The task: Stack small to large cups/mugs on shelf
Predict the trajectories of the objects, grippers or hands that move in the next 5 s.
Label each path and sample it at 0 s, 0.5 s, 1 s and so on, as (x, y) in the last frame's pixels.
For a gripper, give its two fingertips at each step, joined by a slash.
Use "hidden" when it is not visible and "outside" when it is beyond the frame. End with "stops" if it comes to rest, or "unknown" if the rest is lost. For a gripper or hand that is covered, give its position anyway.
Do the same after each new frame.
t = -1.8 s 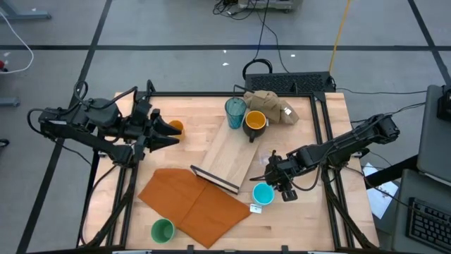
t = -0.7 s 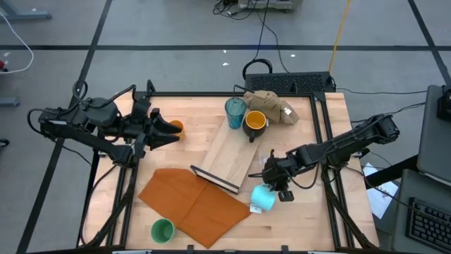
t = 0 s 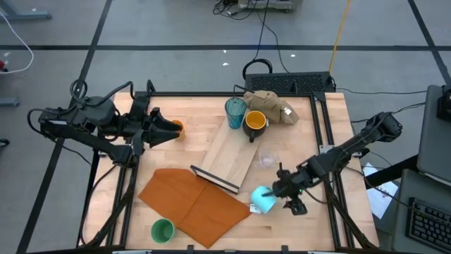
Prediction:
light blue mug: (264, 199) (262, 199) (257, 199) (253, 202) (256, 205) (265, 203) (271, 193) (248, 181) (247, 169) (260, 189) (277, 211)
robot's left gripper: (183, 128)/(181, 134) (189, 130)/(187, 137) (189, 130)/(187, 136) (189, 130)/(186, 135) (189, 130)/(186, 135) (189, 131)/(187, 137) (189, 139)/(190, 146) (195, 147)/(197, 155) (198, 152)/(199, 160) (205, 154)/(204, 159) (231, 185)/(231, 184)
robot's right gripper: (283, 208)/(280, 197) (273, 204)/(271, 193) (270, 204)/(268, 193) (261, 202)/(260, 193) (260, 196)/(260, 196) (274, 193)/(274, 193) (283, 186)/(283, 186) (258, 178)/(258, 178) (253, 167)/(253, 167) (258, 172)/(258, 172) (274, 199)/(274, 199)

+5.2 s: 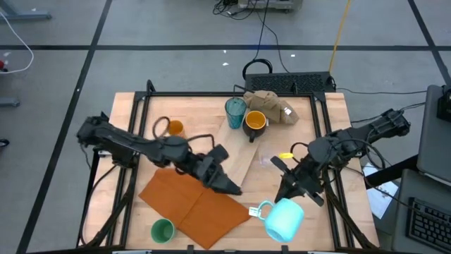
light blue mug: (283, 219) (282, 217) (283, 217) (280, 217) (278, 217) (271, 213) (268, 209) (270, 207) (268, 210) (256, 176) (214, 128)
robot's left gripper: (243, 194)/(241, 190) (251, 204)/(251, 201) (251, 206)/(252, 203) (253, 202)/(254, 198) (252, 206)/(254, 200) (251, 208)/(253, 203) (253, 202)/(254, 202) (254, 200)/(254, 200) (252, 205)/(252, 204) (241, 171)/(241, 173) (201, 129)/(203, 131)
robot's right gripper: (275, 202)/(275, 202) (277, 201)/(277, 201) (278, 200)/(278, 200) (277, 200)/(277, 200) (272, 201)/(272, 201) (263, 193)/(263, 193) (263, 193)/(263, 192) (265, 191)/(263, 188) (272, 183)/(264, 172) (298, 154)/(294, 143) (296, 140)/(296, 131)

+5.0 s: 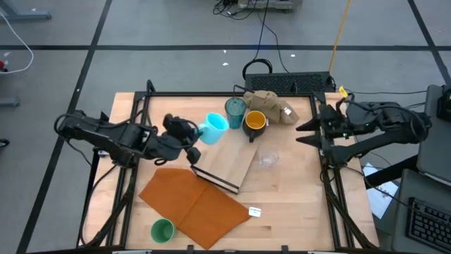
light blue mug: (214, 128) (217, 129) (213, 132) (213, 133) (219, 134) (223, 135) (225, 135) stops
robot's left gripper: (201, 129)/(203, 131) (208, 131)/(209, 133) (202, 133)/(203, 135) (200, 135)/(200, 136) (207, 134)/(207, 136) (213, 135)/(213, 137) (214, 136)/(215, 138) (214, 138)/(215, 139) stops
robot's right gripper: (296, 140)/(296, 131) (280, 141)/(281, 134) (283, 139)/(283, 133) (277, 142)/(279, 138) (271, 143)/(272, 141) stops

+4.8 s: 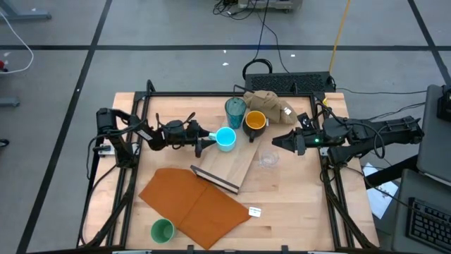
robot's left gripper: (215, 135)/(216, 142) (214, 136)/(216, 143) (207, 137)/(209, 145) (196, 142)/(194, 146) (186, 156)/(181, 154) (178, 166)/(172, 165) (174, 205)/(175, 210) (181, 222)/(183, 231) (186, 201)/(188, 211) (154, 215)/(156, 223) (144, 229)/(148, 240)
robot's right gripper: (272, 142)/(273, 140) (272, 142)/(273, 140) (272, 143)/(273, 140) (273, 143)/(273, 138) (268, 147)/(269, 139) (265, 146)/(267, 139) (265, 147)/(266, 140) (266, 155)/(267, 147) (258, 184)/(255, 177) (255, 192)/(252, 184) (255, 191)/(252, 184)

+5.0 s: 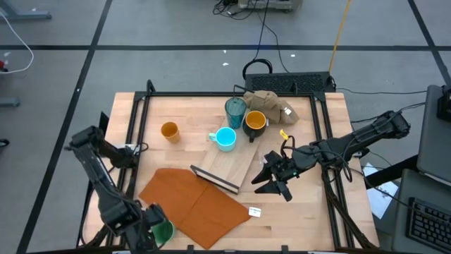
green plastic cup: (163, 231) (163, 231) (163, 231) (163, 231) (163, 230) (169, 227) (179, 231) (212, 214) (228, 210) (231, 217) (235, 217)
robot's left gripper: (144, 229)/(148, 240) (150, 223)/(157, 233) (150, 221)/(158, 230) (152, 218)/(160, 227) (156, 219)/(163, 227) (164, 219)/(165, 220) (173, 221)/(173, 221) (207, 202)/(207, 202) (221, 198)/(221, 198) (226, 204)/(226, 204) (228, 207)/(228, 208)
robot's right gripper: (255, 191)/(252, 184) (256, 194)/(253, 186) (257, 196)/(254, 188) (257, 196)/(254, 188) (258, 195)/(255, 188) (258, 195)/(255, 187) (258, 195)/(255, 187) (257, 194)/(252, 184) (261, 212)/(250, 201) (267, 222)/(252, 215) (267, 220)/(253, 215)

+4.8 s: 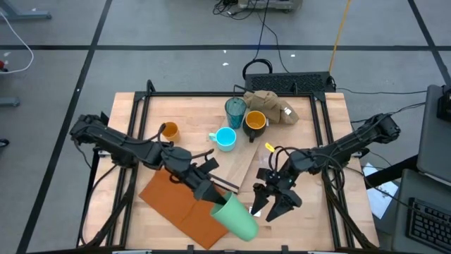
green plastic cup: (234, 217) (236, 218) (239, 219) (241, 219) (243, 216) (244, 216) (245, 217) (245, 214) (237, 200) (236, 159) (244, 144)
robot's left gripper: (227, 205)/(227, 205) (232, 209)/(232, 209) (233, 208)/(233, 208) (234, 206)/(234, 206) (235, 203)/(235, 203) (236, 203)/(236, 203) (232, 207)/(233, 208) (223, 208)/(224, 211) (196, 187)/(197, 191) (173, 154)/(170, 158) (167, 134)/(164, 138)
robot's right gripper: (267, 221)/(253, 215) (262, 224)/(250, 219) (259, 232)/(246, 228) (255, 231)/(242, 226) (254, 232)/(242, 227) (253, 232)/(243, 227) (256, 233)/(245, 229) (257, 234)/(245, 229) (244, 218)/(235, 211) (233, 178)/(230, 166) (236, 159)/(241, 145)

